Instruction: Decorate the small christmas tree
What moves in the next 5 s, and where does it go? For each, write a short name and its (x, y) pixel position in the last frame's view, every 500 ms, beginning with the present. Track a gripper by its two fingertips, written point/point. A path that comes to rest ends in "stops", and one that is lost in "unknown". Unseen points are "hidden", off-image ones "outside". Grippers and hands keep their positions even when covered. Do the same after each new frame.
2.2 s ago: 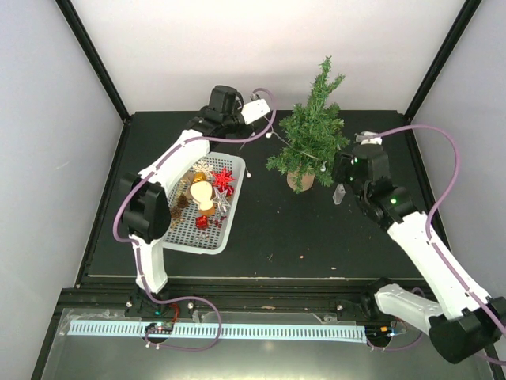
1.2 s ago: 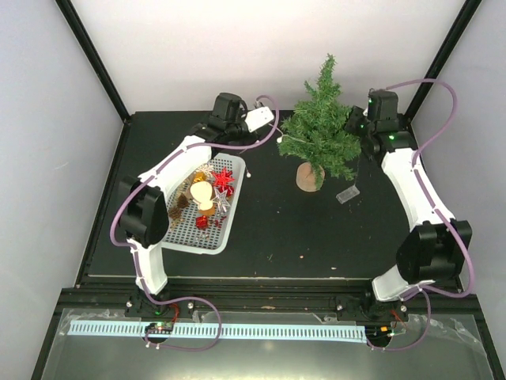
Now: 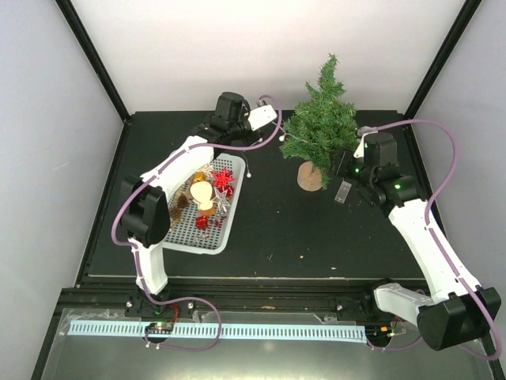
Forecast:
left gripper: (263, 133)/(262, 136) (264, 134)/(263, 137) (266, 134)/(264, 137) (267, 134)/(265, 137) (267, 133)/(266, 136) (271, 123)/(269, 126) (275, 117)/(273, 120) stops
right gripper: (335, 153)/(332, 169) (332, 150)/(329, 166) (335, 140)/(331, 156) (342, 128)/(338, 144) (352, 120)/(347, 137) (361, 117)/(354, 137) (348, 102)/(346, 123) (336, 85)/(338, 106) (328, 81)/(332, 100) (325, 91)/(329, 104) (326, 93)/(328, 100)

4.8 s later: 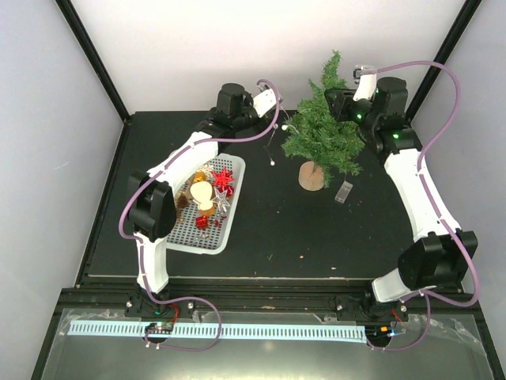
small green christmas tree: (323, 131) (319, 130) (314, 138) (302, 161) (295, 186) (292, 195) (293, 197) (292, 196) (288, 192) stops
string lights with clear battery box: (310, 148) (309, 147) (305, 152) (296, 169) (293, 182) (293, 188) (293, 190) (292, 190) (291, 189) (287, 194) (285, 196)
left gripper: (272, 117)/(270, 120) (270, 116)/(269, 120) (268, 119)/(266, 122) (261, 128)/(260, 131) (261, 137)/(259, 140) (261, 144)/(260, 147) (259, 151)/(258, 154) (261, 148)/(260, 151) (268, 134)/(268, 137) (274, 128)/(274, 131) (277, 128)/(277, 131)
right gripper: (325, 92)/(328, 100) (327, 93)/(329, 100) (321, 102)/(323, 107) (312, 123)/(313, 128) (303, 149)/(304, 154) (296, 163)/(298, 168) (300, 165)/(305, 177) (326, 152)/(331, 177) (331, 135)/(334, 154) (322, 135)/(321, 150) (306, 164)/(307, 181)

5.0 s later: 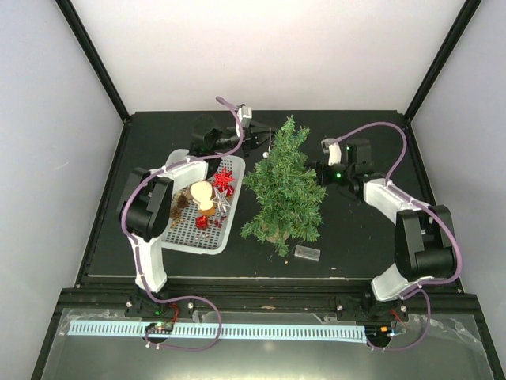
string lights with clear battery box: (285, 196) (286, 196) (286, 196) (286, 196) (286, 196) (286, 196) (287, 196) (287, 196) (291, 194) (299, 190) (308, 185)
left gripper: (277, 128)/(277, 131) (278, 129)/(278, 131) (280, 134)/(280, 136) (281, 135)/(281, 137) (281, 135)/(281, 137) (281, 136)/(281, 138) (283, 140)/(283, 142) (283, 140)/(282, 146) (284, 135)/(279, 154) (279, 126)/(271, 155) (259, 122)/(242, 145)
right gripper: (307, 164)/(308, 180) (290, 170)/(293, 184) (285, 160)/(287, 174) (290, 157)/(290, 171) (284, 164)/(286, 178) (280, 166)/(282, 178) (278, 166)/(279, 173) (285, 163)/(285, 166) (305, 153)/(305, 156) (326, 135)/(325, 138) (355, 132)/(354, 135)

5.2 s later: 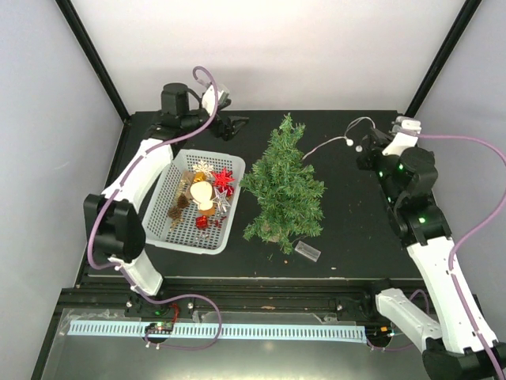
string lights with clear battery box: (311, 182) (311, 193) (310, 203) (303, 209) (296, 214) (289, 211) (284, 208) (282, 208) (280, 205) (279, 200) (280, 193)
left gripper: (249, 120)/(228, 140) (233, 139)/(207, 161) (218, 161)/(189, 185) (223, 175)/(207, 208) (233, 185)/(229, 226) (246, 193)/(242, 226) (258, 195)/(254, 222) (262, 203)/(259, 213) (258, 194)/(257, 198) (252, 177)/(251, 180) (242, 160)/(240, 163)
right gripper: (369, 131)/(368, 134) (365, 163)/(364, 166) (357, 189)/(356, 192) (334, 198)/(333, 201) (309, 206)/(309, 209) (284, 194)/(284, 197) (266, 187)/(266, 190) (260, 185)/(260, 188) (261, 186)/(261, 189) (269, 185)/(267, 192) (299, 176)/(286, 191)

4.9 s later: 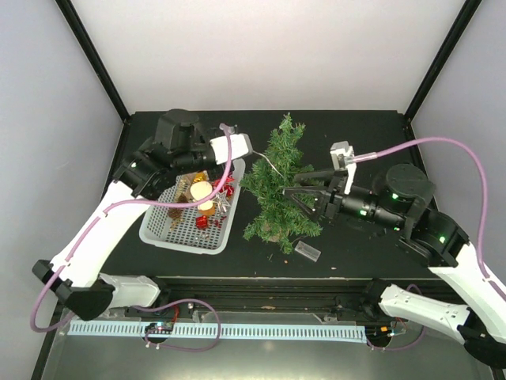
left gripper: (241, 164)/(240, 167) (251, 158)/(250, 162) (256, 160)/(255, 164) (242, 159)/(240, 162) (230, 156)/(225, 160) (239, 162)/(226, 170) (248, 169)/(228, 180) (249, 168)/(230, 182) (245, 164)/(228, 179) (236, 165)/(216, 181) (207, 167)/(188, 187)
right gripper: (294, 176)/(283, 192) (305, 173)/(292, 189) (311, 172)/(298, 188) (314, 174)/(301, 190) (315, 175)/(301, 191) (314, 176)/(300, 192) (314, 177)/(299, 193) (311, 179)/(295, 193) (312, 179)/(294, 193) (314, 178)/(298, 191) (321, 180)/(304, 191)

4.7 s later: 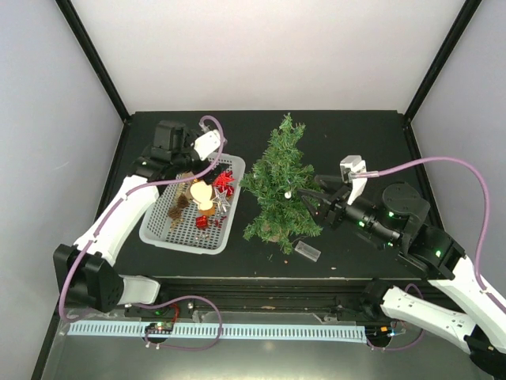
white perforated basket of ornaments: (194, 201) (194, 201) (194, 201) (194, 201) (188, 202) (180, 202) stops
left gripper: (229, 165)/(208, 183) (191, 169)/(174, 190) (191, 183)/(174, 203) (191, 197)/(174, 216) (187, 200)/(173, 215) (181, 201)/(170, 213) (190, 183)/(172, 192) (201, 185)/(181, 189) (207, 195)/(189, 194) (209, 200)/(193, 197) (210, 204)/(199, 202)
right gripper: (315, 177)/(299, 191) (326, 182)/(308, 191) (326, 191)/(314, 204) (326, 200)/(320, 218) (323, 203)/(318, 221) (321, 205)/(317, 224) (319, 206)/(314, 225) (320, 202)/(316, 222) (324, 197)/(319, 216) (325, 193)/(321, 212) (327, 193)/(323, 212)

